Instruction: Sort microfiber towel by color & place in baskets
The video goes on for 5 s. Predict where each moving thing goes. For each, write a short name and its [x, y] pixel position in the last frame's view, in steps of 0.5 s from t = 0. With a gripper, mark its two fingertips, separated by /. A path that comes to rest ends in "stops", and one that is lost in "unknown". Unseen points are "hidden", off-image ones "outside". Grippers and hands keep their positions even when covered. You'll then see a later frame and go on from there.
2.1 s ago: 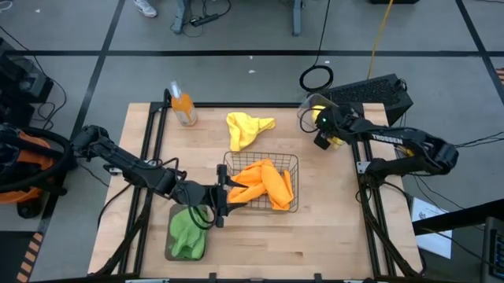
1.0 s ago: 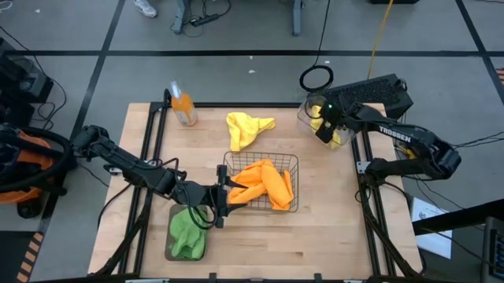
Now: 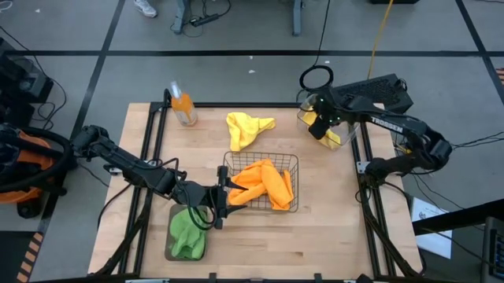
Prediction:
yellow microfiber towel: [247, 129] [247, 129] [247, 129] [247, 129] [247, 129] [249, 131] [260, 143] [271, 155] [276, 167] [272, 178] [269, 185]
robot's left gripper: [248, 190]/[247, 205] [247, 190]/[245, 205] [247, 187]/[245, 202] [239, 187]/[237, 201] [240, 187]/[238, 201] [239, 187]/[238, 201] [240, 187]/[238, 201] [246, 179]/[246, 194] [248, 170]/[249, 185] [258, 174]/[258, 189] [264, 188]/[264, 189]
robot's right gripper: [318, 124]/[322, 119] [277, 123]/[281, 117] [255, 134]/[259, 122] [250, 129]/[255, 119] [256, 130]/[258, 126] [259, 131]/[259, 131] [258, 133]/[258, 133] [278, 136]/[278, 136] [284, 158]/[284, 158] [277, 172]/[277, 172] [275, 172]/[275, 172]

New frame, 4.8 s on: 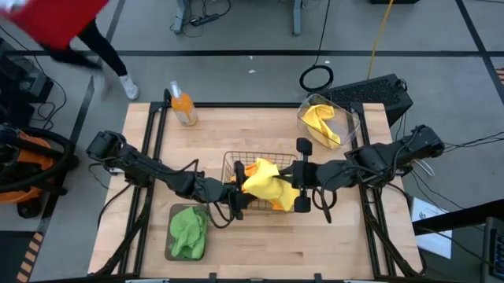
yellow microfiber towel: [270, 183] [269, 187] [262, 196] [256, 204] [250, 207] [246, 202] [247, 205] [250, 211] [240, 214] [239, 210] [237, 221]
robot's left gripper: [264, 184]/[264, 194] [261, 192]/[261, 192] [259, 191]/[259, 192] [258, 186]/[258, 187] [259, 188]/[259, 189] [256, 179]/[256, 179] [251, 205]/[251, 205] [250, 201]/[250, 201] [250, 201]/[250, 202] [249, 212]/[248, 213] [248, 216]/[247, 219]
robot's right gripper: [273, 175]/[273, 175] [275, 176]/[275, 176] [261, 195]/[262, 188] [253, 211]/[255, 192] [250, 216]/[251, 196] [247, 213]/[249, 194] [250, 209]/[251, 190] [252, 216]/[253, 197] [240, 225]/[243, 200] [236, 220]/[238, 201] [238, 214]/[238, 213]

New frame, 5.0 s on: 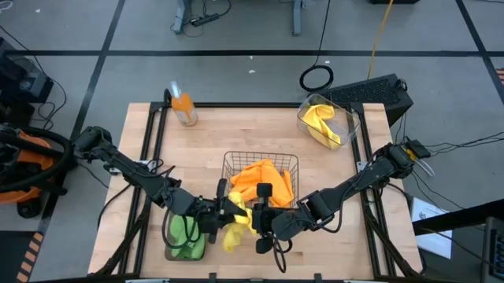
yellow microfiber towel: [237, 221] [242, 221] [240, 226] [241, 230] [245, 222] [260, 212] [266, 211] [263, 206] [259, 204] [255, 205] [252, 206]
robot's left gripper: [248, 216]/[247, 219] [248, 213]/[246, 219] [246, 223]/[246, 224] [245, 228]/[245, 229] [246, 203]/[244, 218] [242, 190]/[243, 209] [253, 196]/[250, 208] [254, 203]/[253, 204] [255, 196]/[255, 197] [256, 199]/[256, 199] [256, 203]/[256, 203]
robot's right gripper: [238, 214]/[238, 213] [238, 226]/[239, 212] [237, 237]/[234, 213] [233, 230]/[232, 224] [245, 216]/[245, 215] [262, 212]/[262, 212] [265, 209]/[265, 209] [271, 197]/[271, 196] [263, 208]/[265, 197] [255, 208]/[259, 191] [254, 200]/[256, 192]

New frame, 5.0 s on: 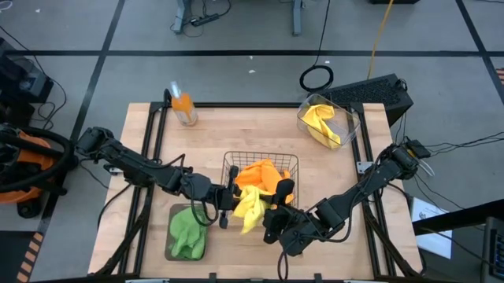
yellow microfiber towel: [252, 206] [259, 201] [304, 134] [321, 108] [321, 111] [324, 115] [327, 116] [327, 119] [328, 123] stops
robot's left gripper: [256, 203]/[256, 203] [248, 197]/[245, 210] [242, 186]/[240, 202] [243, 185]/[240, 201] [244, 184]/[242, 200] stops
robot's right gripper: [254, 200]/[256, 192] [262, 196]/[262, 193] [304, 136]/[305, 135] [337, 98]/[338, 97] [329, 107]/[330, 107] [330, 117]/[331, 116] [346, 111]/[347, 111] [339, 119]/[340, 118] [333, 124]/[333, 123] [329, 126]/[335, 118] [330, 124]/[340, 113]

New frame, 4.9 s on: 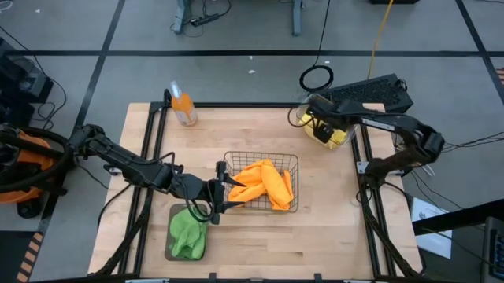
robot's left gripper: [246, 186]/[245, 202] [246, 186]/[245, 202] [246, 186]/[245, 202] [246, 186]/[244, 202] [247, 190]/[245, 203] [242, 202]/[242, 203] [233, 200]/[233, 201] [220, 193]/[220, 194] [209, 188]/[209, 189] [205, 186]/[205, 187] [204, 184]/[203, 186]
robot's right gripper: [329, 126]/[338, 114] [325, 120]/[329, 116] [327, 124]/[328, 124] [332, 125]/[336, 122] [305, 151]/[306, 145] [303, 169]/[303, 169] [304, 182]/[304, 182] [305, 184]/[305, 184] [307, 184]/[307, 184] [312, 180]/[312, 180] [319, 178]/[319, 178]

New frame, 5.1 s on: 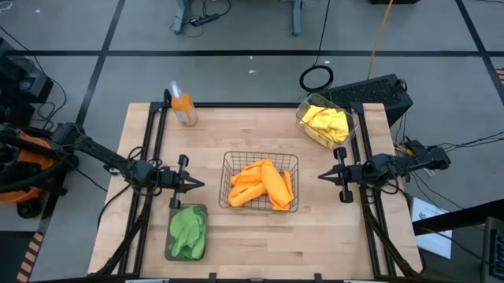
robot's left gripper: [204, 185]/[203, 186] [204, 185]/[203, 186] [205, 182]/[205, 183] [206, 179]/[206, 179] [199, 179]/[199, 179] [196, 176]/[196, 176] [196, 172]/[196, 172] stops

